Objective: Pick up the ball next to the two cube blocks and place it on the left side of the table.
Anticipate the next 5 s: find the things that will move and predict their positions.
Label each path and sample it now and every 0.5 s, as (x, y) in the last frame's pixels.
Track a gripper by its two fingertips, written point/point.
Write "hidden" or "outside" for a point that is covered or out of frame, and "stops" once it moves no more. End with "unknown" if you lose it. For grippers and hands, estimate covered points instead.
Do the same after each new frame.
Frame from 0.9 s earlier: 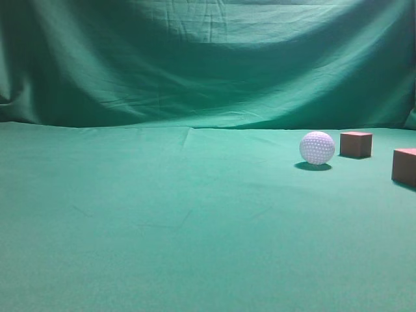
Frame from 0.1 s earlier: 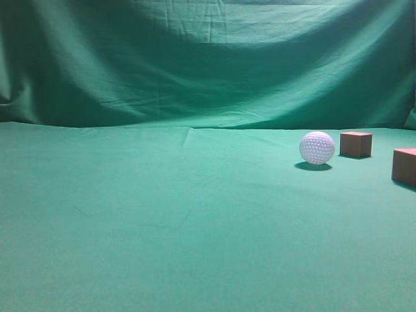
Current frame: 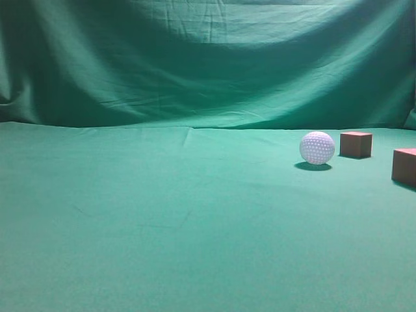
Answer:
white dimpled ball: (317, 148) (317, 148) (317, 148) (317, 148) (317, 148) (317, 148) (315, 146) (277, 121) (124, 47) (10, 121) (16, 137)
robot's right gripper: outside outside outside outside (370, 50)/(382, 51) (309, 122)/(349, 122) (297, 147)/(323, 144) (276, 122)/(294, 121) (102, 33)/(123, 38) outside/(7, 120) outside/(15, 136)

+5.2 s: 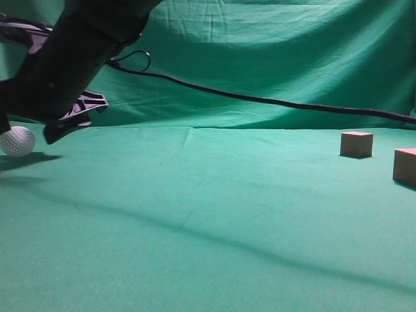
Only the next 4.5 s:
robot's right gripper: outside/(30, 138) outside outside outside stops

